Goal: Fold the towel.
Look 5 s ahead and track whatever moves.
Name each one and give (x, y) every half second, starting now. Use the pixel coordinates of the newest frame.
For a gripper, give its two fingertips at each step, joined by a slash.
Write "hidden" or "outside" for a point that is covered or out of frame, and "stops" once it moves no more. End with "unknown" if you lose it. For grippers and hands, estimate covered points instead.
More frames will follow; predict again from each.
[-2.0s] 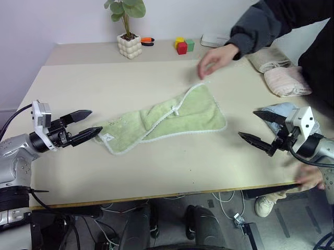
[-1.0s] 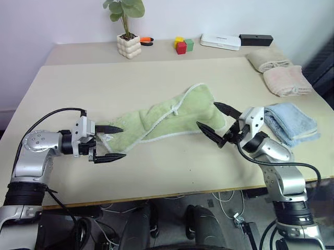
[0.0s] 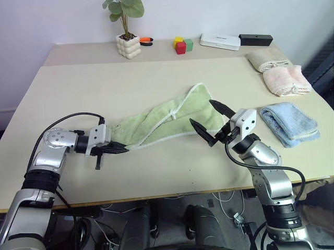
green towel: (164, 120) (151, 129) (145, 132) (145, 133) (145, 133) (144, 133) (140, 133) (141, 134) (143, 135) (144, 134) (153, 142)
left gripper: (127, 146)/(129, 151) (106, 154)/(109, 159) (99, 154)/(102, 158) (106, 149)/(108, 170) (102, 156)/(102, 166) (100, 151)/(101, 155) (90, 129)/(93, 133) (96, 146)/(100, 150) (102, 157)/(106, 161) (103, 154)/(107, 157) (101, 139)/(105, 142)
right gripper: (209, 100)/(189, 119) (207, 96)/(187, 115) (202, 94)/(185, 114) (204, 94)/(185, 113) (204, 94)/(185, 113) (203, 94)/(185, 113) (202, 95)/(184, 114) (198, 96)/(183, 105) (193, 103)/(181, 107) (188, 104)/(184, 106) (206, 126)/(204, 128)

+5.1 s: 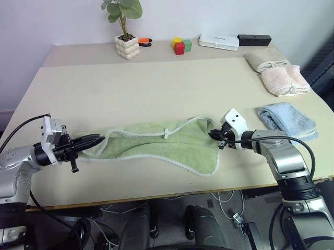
green towel: (156, 144) (158, 144) (158, 144) (153, 143) (154, 86) (159, 89) (164, 118) (164, 122) (166, 121) stops
left gripper: (101, 135)/(105, 138) (105, 130)/(110, 133) (107, 130)/(111, 133) (105, 120)/(109, 122) (90, 54)/(93, 56) (92, 72)/(96, 75) (100, 123)/(103, 127) (102, 123)/(105, 126) (109, 113)/(113, 115) (116, 104)/(119, 107) (108, 97)/(114, 101)
right gripper: (210, 131)/(208, 133) (221, 118)/(208, 131) (218, 113)/(202, 122) (207, 118)/(204, 121) (218, 57)/(216, 60) (228, 68)/(224, 71) (235, 114)/(229, 118) (233, 119)/(228, 122) (230, 112)/(225, 114) (227, 106)/(222, 110) (231, 102)/(221, 111)

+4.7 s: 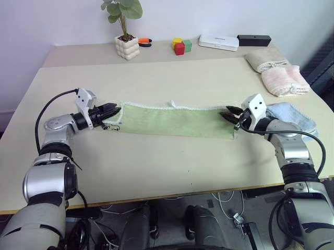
left gripper: (117, 104)/(121, 108) (102, 92)/(110, 96) (109, 55)/(112, 56) (128, 90)/(130, 92) (122, 103)/(123, 105) (111, 98)/(119, 99) (121, 87)/(135, 93) (145, 98)/(149, 114) (147, 99)/(150, 116) (145, 99)/(150, 116) (143, 96)/(149, 113)
right gripper: (226, 106)/(219, 113) (235, 98)/(222, 110) (211, 87)/(208, 89) (208, 105)/(205, 106) (214, 111)/(211, 113) (232, 109)/(221, 109) (256, 113)/(240, 104) (249, 141)/(240, 122) (240, 140)/(233, 123) (232, 131)/(229, 122) (234, 119)/(232, 115)

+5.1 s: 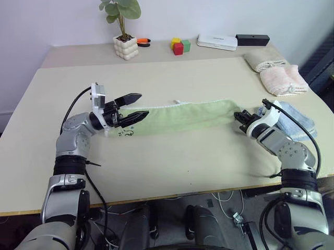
green towel: (172, 118) (167, 118) (156, 116) (153, 118) (152, 118) (152, 118) (152, 118) (151, 119) (150, 119) (152, 118) (153, 118)
left gripper: (142, 95)/(149, 111) (133, 98)/(142, 114) (127, 96)/(136, 113) (124, 98)/(133, 115) (122, 98)/(132, 115) (122, 99)/(132, 116) (126, 105)/(136, 121) (117, 116)/(124, 128) (101, 126)/(100, 134) (108, 126)/(103, 140) (114, 117)/(110, 135)
right gripper: (236, 116)/(234, 113) (223, 106)/(220, 109) (177, 103)/(174, 105) (160, 114)/(157, 116) (158, 114)/(152, 125) (170, 96)/(159, 111) (173, 107)/(169, 112) (173, 104)/(165, 114) (169, 94)/(158, 111) (164, 95)/(152, 115) (170, 94)/(157, 112)

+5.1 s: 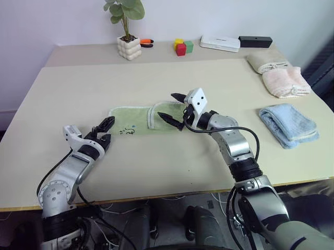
green towel: (153, 118) (154, 118) (170, 112) (182, 113) (182, 113) (182, 113) stops
left gripper: (114, 116)/(111, 134) (120, 121)/(120, 127) (165, 100)/(164, 104) (200, 118)/(198, 120) (195, 113)/(204, 118) (190, 101)/(200, 108) (176, 92)/(180, 95) (171, 96)/(173, 98) (164, 99)/(165, 102) (158, 101)/(160, 103) (156, 105)/(154, 110)
right gripper: (171, 94)/(158, 112) (194, 86)/(180, 103) (214, 106)/(204, 127) (230, 105)/(214, 124) (236, 92)/(218, 110) (227, 77)/(210, 89) (195, 81)/(189, 83) (194, 97)/(192, 99) (201, 103)/(196, 104) (210, 95)/(196, 101) (214, 87)/(197, 101)

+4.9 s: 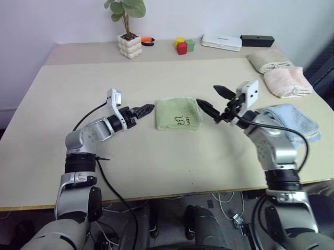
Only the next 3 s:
green towel: (178, 114) (184, 114) (189, 114) (194, 112) (120, 91) (102, 97) (85, 103)
left gripper: (154, 105)/(152, 109) (164, 109)/(162, 112) (173, 113)/(171, 116) (182, 114)/(179, 116) (113, 99)/(115, 103) (120, 103)/(121, 111) (128, 108)/(127, 119)
right gripper: (213, 86)/(196, 99) (216, 92)/(201, 108) (218, 98)/(205, 117) (220, 107)/(210, 129) (219, 106)/(210, 129) (217, 105)/(208, 128) (214, 105)/(205, 127)

